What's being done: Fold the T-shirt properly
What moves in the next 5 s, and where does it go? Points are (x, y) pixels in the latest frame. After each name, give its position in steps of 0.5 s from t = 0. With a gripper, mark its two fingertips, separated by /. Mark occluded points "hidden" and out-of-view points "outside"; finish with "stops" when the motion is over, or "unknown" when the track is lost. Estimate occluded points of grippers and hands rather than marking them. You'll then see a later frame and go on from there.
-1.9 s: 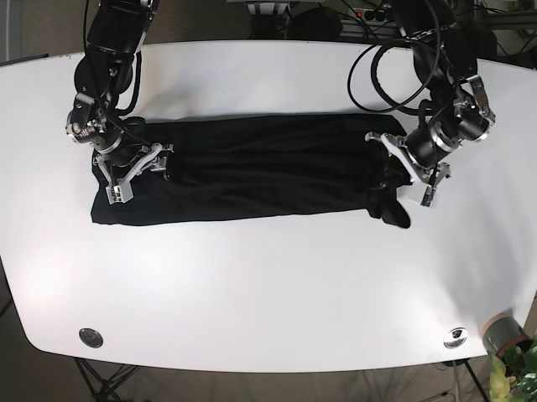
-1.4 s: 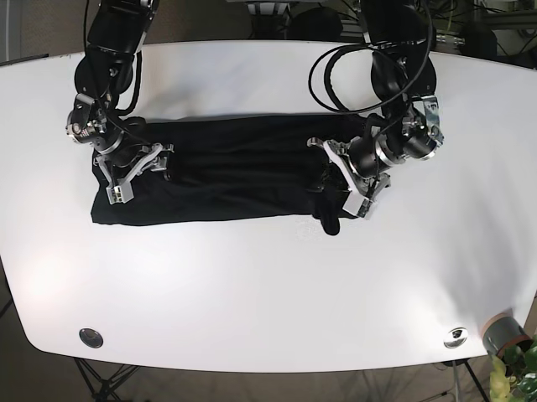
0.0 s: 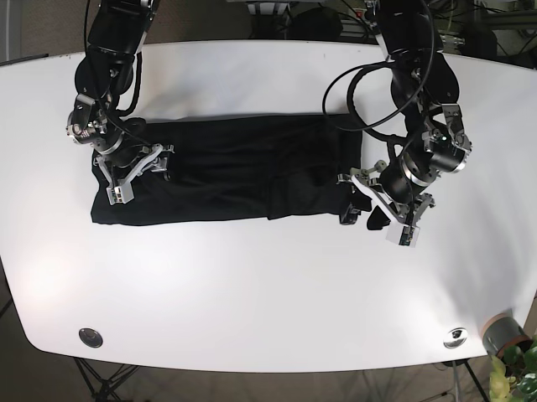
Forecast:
robot's left gripper: (367, 229)/(344, 223) (360, 193)/(351, 191) (269, 159)/(263, 151) (298, 191)/(292, 182) (312, 174)/(305, 166) (287, 166)/(281, 159) (346, 211)/(338, 205) (353, 180)/(345, 175) (350, 177)/(343, 174) (357, 177)/(350, 174) (357, 181)/(350, 178)
robot's right gripper: (174, 177)/(142, 179) (174, 177)/(142, 179) (175, 177)/(142, 179) (174, 177)/(142, 179) (176, 179)/(145, 180) (177, 179)/(146, 180) (153, 213)/(122, 213) (98, 211)/(78, 198) (108, 192)/(90, 178) (148, 193)/(131, 182) (138, 183)/(137, 182)

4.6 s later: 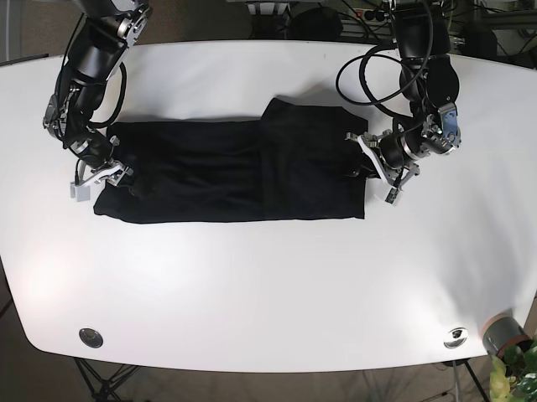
black T-shirt: (233, 168) (232, 168) (239, 173) (266, 178) stops
robot's left gripper: (357, 179)/(350, 175) (356, 181)/(348, 178) (341, 187)/(334, 184) (327, 189)/(320, 187) (327, 189)/(320, 186) (327, 189)/(320, 186) (327, 189)/(320, 186) (328, 189)/(321, 186) (327, 189)/(320, 186) (342, 192)/(335, 188) (425, 195)/(417, 192)
robot's right gripper: (146, 190)/(134, 182) (132, 186)/(130, 185) (158, 204)/(155, 204) (235, 201)/(232, 202) (271, 204)/(268, 205) (289, 197)/(276, 202) (316, 184)/(281, 205) (318, 187)/(283, 210) (325, 199)/(292, 229) (324, 199)/(288, 225) (302, 177)/(286, 186)

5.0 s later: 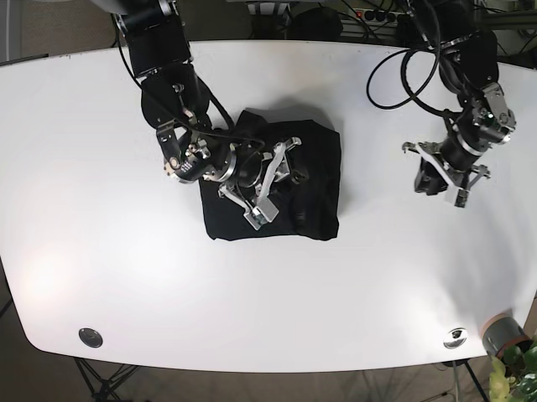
black T-shirt: (269, 178) (268, 177) (268, 177) (268, 177) (270, 176) (280, 176) (288, 188) (289, 190) (290, 191) (287, 192) (278, 192)
robot's left gripper: (425, 195)/(417, 192) (452, 203)/(443, 201) (384, 218)/(376, 212) (309, 210)/(301, 203) (299, 171)/(292, 165) (328, 174)/(321, 169) (331, 198)/(324, 192) (345, 196)/(338, 190) (357, 166)/(350, 162) (354, 196)/(347, 193) (331, 225)/(324, 221)
robot's right gripper: (302, 177)/(286, 186) (315, 140)/(302, 148) (283, 196)/(267, 204) (231, 248)/(216, 252) (217, 241)/(204, 243) (209, 228)/(201, 229) (219, 211)/(211, 212) (215, 259)/(206, 260) (243, 247)/(235, 249) (228, 225)/(220, 226) (232, 189)/(224, 192)

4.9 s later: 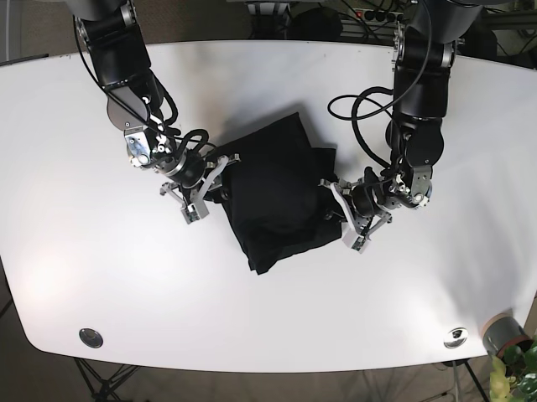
black T-shirt: (276, 192) (287, 192) (296, 192) (296, 192) (313, 190) (394, 177) (474, 164) (518, 155) (526, 152) stops
robot's left gripper: (331, 222)/(324, 218) (341, 245)/(334, 240) (352, 265)/(321, 254) (306, 243)/(273, 232) (310, 202)/(282, 190) (401, 197)/(375, 186) (476, 182)/(452, 173) (524, 173)/(501, 163) (494, 219)/(470, 205) (442, 219)/(412, 210) (410, 132)/(378, 126)
robot's right gripper: (231, 199)/(223, 202) (252, 180)/(243, 182) (232, 195)/(223, 198) (215, 195)/(206, 197) (217, 196)/(208, 198) (216, 200)/(207, 202) (218, 206)/(209, 208) (220, 198)/(211, 201) (213, 185)/(203, 188) (164, 158)/(154, 159) (151, 113)/(142, 114)

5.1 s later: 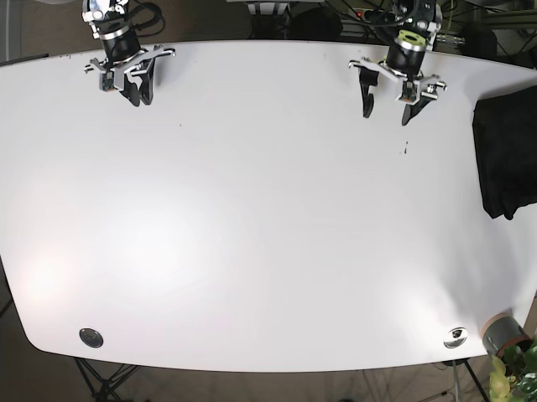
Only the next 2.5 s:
robot's left gripper: (405, 115)/(372, 109) (410, 32)/(376, 28) outside outside (378, 19)/(353, 20) (377, 28)/(352, 28)
robot's right gripper: (149, 101)/(140, 103) (159, 40)/(150, 42) outside outside (184, 14)/(177, 15) (185, 40)/(177, 40)

